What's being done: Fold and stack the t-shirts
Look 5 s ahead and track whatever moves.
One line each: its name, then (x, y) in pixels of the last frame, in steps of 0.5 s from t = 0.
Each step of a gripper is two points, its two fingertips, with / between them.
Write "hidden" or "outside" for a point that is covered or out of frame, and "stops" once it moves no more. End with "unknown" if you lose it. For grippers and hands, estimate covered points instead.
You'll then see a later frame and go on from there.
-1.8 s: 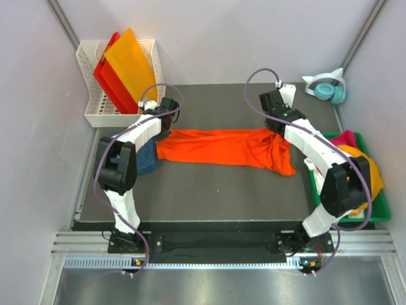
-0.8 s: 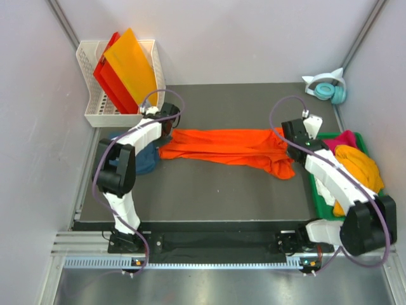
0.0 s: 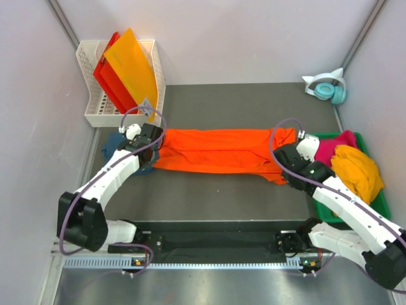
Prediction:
robot's left gripper: (148, 163)/(148, 163) (144, 171)/(144, 171) (147, 170)/(147, 170) (154, 154)/(154, 154) (158, 143)/(158, 143) (160, 141)/(160, 141) (161, 139)/(161, 139) (162, 136)/(162, 136) (151, 138)/(168, 129) (164, 157)/(182, 150) (168, 161)/(185, 154)
robot's right gripper: (293, 170)/(293, 170) (291, 181)/(291, 181) (289, 177)/(289, 177) (295, 164)/(295, 164) (293, 159)/(293, 159) (291, 152)/(291, 152) (290, 151)/(290, 151) (289, 151)/(289, 151) (279, 133)/(292, 137) (273, 155)/(285, 159) (275, 152)/(288, 156)

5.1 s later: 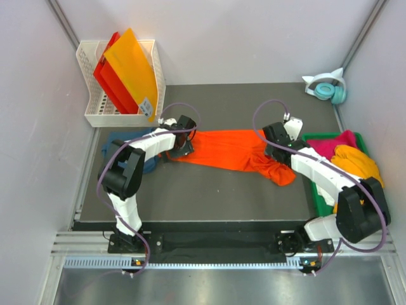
robot's right gripper: (274, 150)/(286, 155) (272, 151)/(283, 155) (275, 151)/(275, 151) (272, 133)/(272, 133) (263, 126)/(263, 126) (258, 125)/(258, 125) (261, 111)/(274, 115) (266, 145)/(268, 146) (275, 154)/(276, 155) (280, 154)/(281, 155) (285, 153)/(286, 154)

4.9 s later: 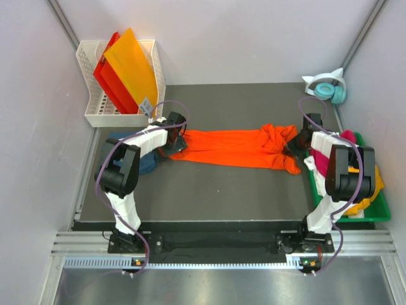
robot's left gripper: (163, 160)/(179, 151) (161, 160)/(178, 152) (157, 152)/(175, 144) (158, 153)/(175, 146) (169, 130)/(187, 124) (173, 124)/(188, 119) (170, 135)/(180, 131) (175, 141)/(186, 137) (182, 152)/(182, 152) stops
robot's right gripper: (285, 153)/(286, 154) (280, 149)/(284, 151) (258, 128)/(265, 131) (256, 153)/(262, 154) (267, 166)/(274, 168) (273, 169)/(278, 171) (275, 177)/(281, 178) (274, 175)/(279, 176) (275, 175)/(280, 177) (275, 160)/(280, 162) (285, 143)/(286, 144)

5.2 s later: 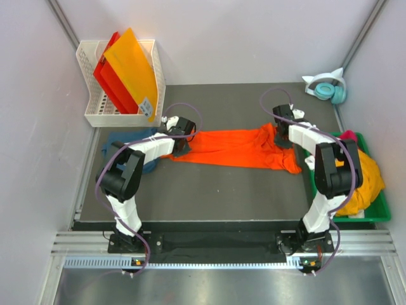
orange t-shirt: (232, 148) (234, 145) (237, 143) (238, 148) (234, 158) (230, 167) (230, 169) stops
robot's left gripper: (182, 154)/(182, 154) (183, 156)/(183, 156) (193, 164)/(193, 164) (222, 190)/(222, 190) (242, 211)/(242, 211) (246, 215)/(246, 215) (236, 208)/(249, 218) (227, 181)/(248, 190) (205, 151)/(205, 151) (213, 147)/(213, 147) (217, 153)/(217, 153)
robot's right gripper: (282, 147)/(283, 147) (279, 143)/(279, 143) (273, 131)/(273, 131) (266, 122)/(266, 122) (250, 121)/(250, 121) (222, 127)/(222, 127) (227, 122)/(228, 122) (245, 89)/(252, 92) (254, 138)/(257, 139) (247, 146)/(248, 146) (244, 158)/(244, 158)

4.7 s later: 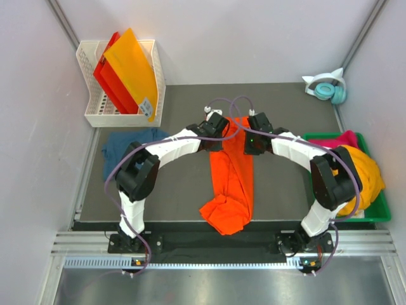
orange t-shirt: (230, 170) (230, 172) (230, 171) (229, 159) (229, 149) stops
robot's left gripper: (216, 148)/(216, 148) (216, 149)/(216, 149) (218, 140)/(218, 140) (218, 128)/(218, 128) (215, 119)/(215, 119) (200, 116)/(202, 115) (205, 144)/(208, 144) (197, 177)/(201, 177) (193, 194)/(205, 194) (198, 195)/(210, 195) (203, 193)/(214, 193)
robot's right gripper: (245, 153)/(245, 153) (242, 154)/(242, 154) (237, 141)/(237, 141) (241, 123)/(241, 123) (241, 114)/(241, 114) (242, 112)/(247, 114) (244, 132)/(250, 133) (248, 168)/(255, 169) (246, 194)/(257, 194) (244, 196)/(255, 197) (245, 201)/(256, 202)

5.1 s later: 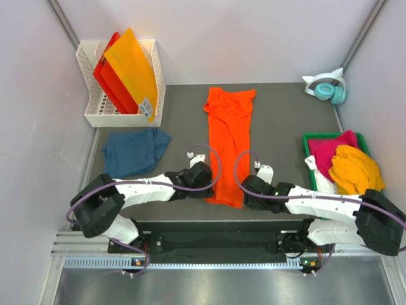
robot's left gripper: (203, 194)/(214, 194) (203, 196)/(212, 196) (203, 197)/(212, 197) (206, 199)/(208, 199) (197, 201)/(206, 202) (196, 198)/(206, 198) (196, 192)/(206, 193) (197, 194)/(207, 195) (199, 191)/(209, 192) (202, 194)/(212, 195) (202, 198)/(210, 198)
robot's right gripper: (244, 202)/(255, 203) (245, 201)/(247, 202) stops

